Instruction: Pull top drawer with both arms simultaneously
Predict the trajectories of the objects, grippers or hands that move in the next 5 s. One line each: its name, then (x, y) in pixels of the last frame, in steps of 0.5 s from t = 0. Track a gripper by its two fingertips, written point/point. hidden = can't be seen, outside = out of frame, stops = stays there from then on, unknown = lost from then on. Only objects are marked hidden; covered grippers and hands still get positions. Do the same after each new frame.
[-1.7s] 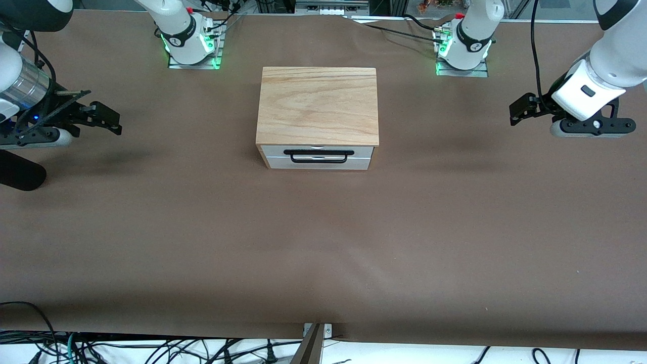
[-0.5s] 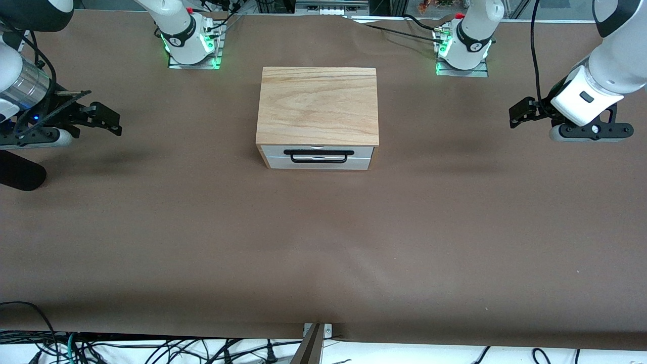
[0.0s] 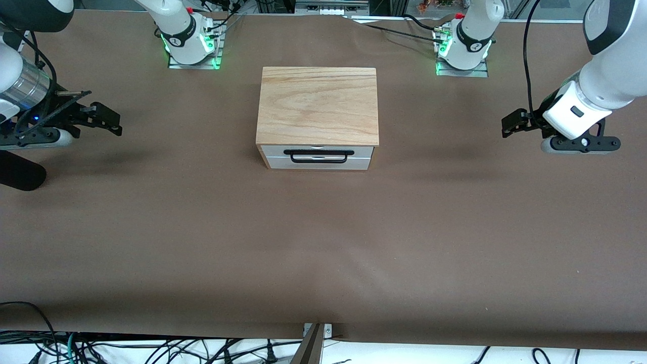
robot's left gripper: (505, 133)/(541, 134) (504, 134)/(540, 135) (503, 129)/(539, 130) (459, 152)/(483, 159) (429, 171)/(441, 183) (417, 184)/(421, 196) (391, 189)/(388, 200) (373, 185)/(370, 195) (346, 161)/(345, 170) (337, 155)/(338, 163) (337, 154)/(337, 162)
robot's right gripper: (81, 135)/(119, 133) (85, 137)/(122, 135) (118, 143)/(152, 138) (194, 157)/(214, 149) (245, 170)/(254, 159) (288, 170)/(290, 157) (301, 164)/(302, 157) (302, 159)/(302, 154) stops

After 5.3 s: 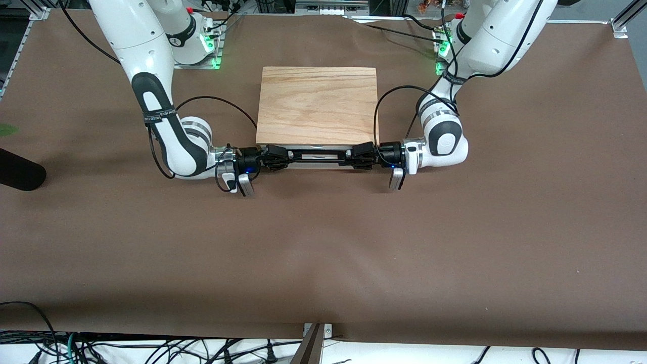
robot's left gripper: (337, 156)/(338, 162) (338, 158)/(338, 163) (337, 157)/(337, 161) (338, 157)/(338, 160) (338, 158)/(338, 161) (340, 161)/(340, 163) (340, 164)/(340, 167) (340, 169)/(340, 171) (341, 171)/(341, 173) (342, 175)/(342, 178) (342, 179)/(342, 181)
robot's right gripper: (303, 157)/(303, 154) (303, 156)/(303, 154) (303, 156)/(303, 154) (303, 156)/(303, 154) (304, 158)/(304, 155) (305, 160)/(305, 158) (305, 163)/(305, 161) (304, 168)/(304, 165) (305, 170)/(305, 168) (306, 175)/(306, 172) (305, 178)/(305, 176)

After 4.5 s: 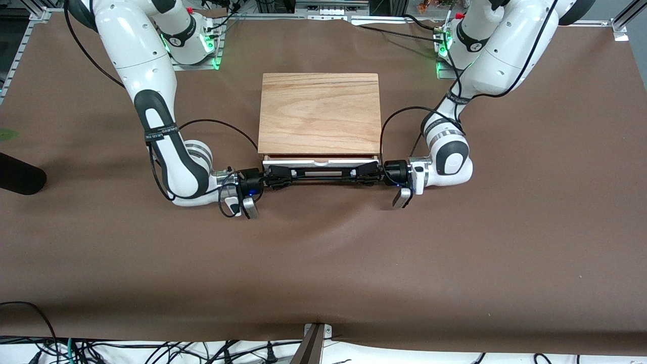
robot's left gripper: (342, 175)/(342, 178) (342, 179)/(342, 181) (342, 179)/(342, 181) (340, 180)/(340, 182) (338, 184)/(338, 186) (341, 183)/(340, 185) (341, 183)/(340, 185) (344, 179)/(343, 189) (347, 177)/(345, 188) (378, 186)/(376, 195) (402, 184)/(397, 192)
robot's right gripper: (306, 174)/(306, 172) (305, 178)/(305, 176) (305, 178)/(305, 176) (304, 179)/(304, 177) (302, 182)/(302, 180) (302, 183)/(302, 180) (300, 185)/(300, 178) (297, 187)/(297, 176) (298, 188)/(298, 176) (259, 211)/(261, 198) (252, 212)/(254, 200)

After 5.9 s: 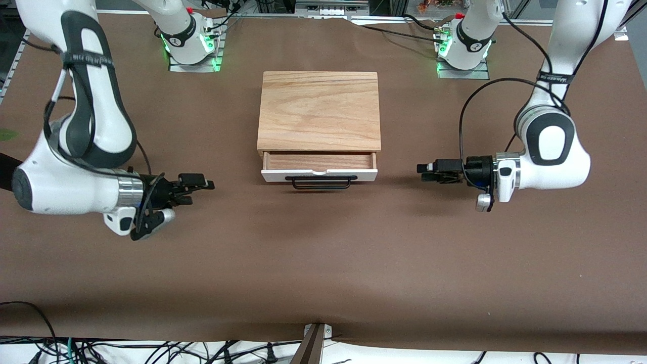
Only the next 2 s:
robot's left gripper: (417, 168)/(421, 176) (444, 149)/(459, 157) (475, 128)/(501, 137) (509, 101)/(544, 110) (529, 99)/(568, 107)
robot's right gripper: (191, 200)/(212, 185) (134, 180)/(166, 166) (92, 146)/(129, 138) (71, 137)/(108, 136) (69, 134)/(107, 133)

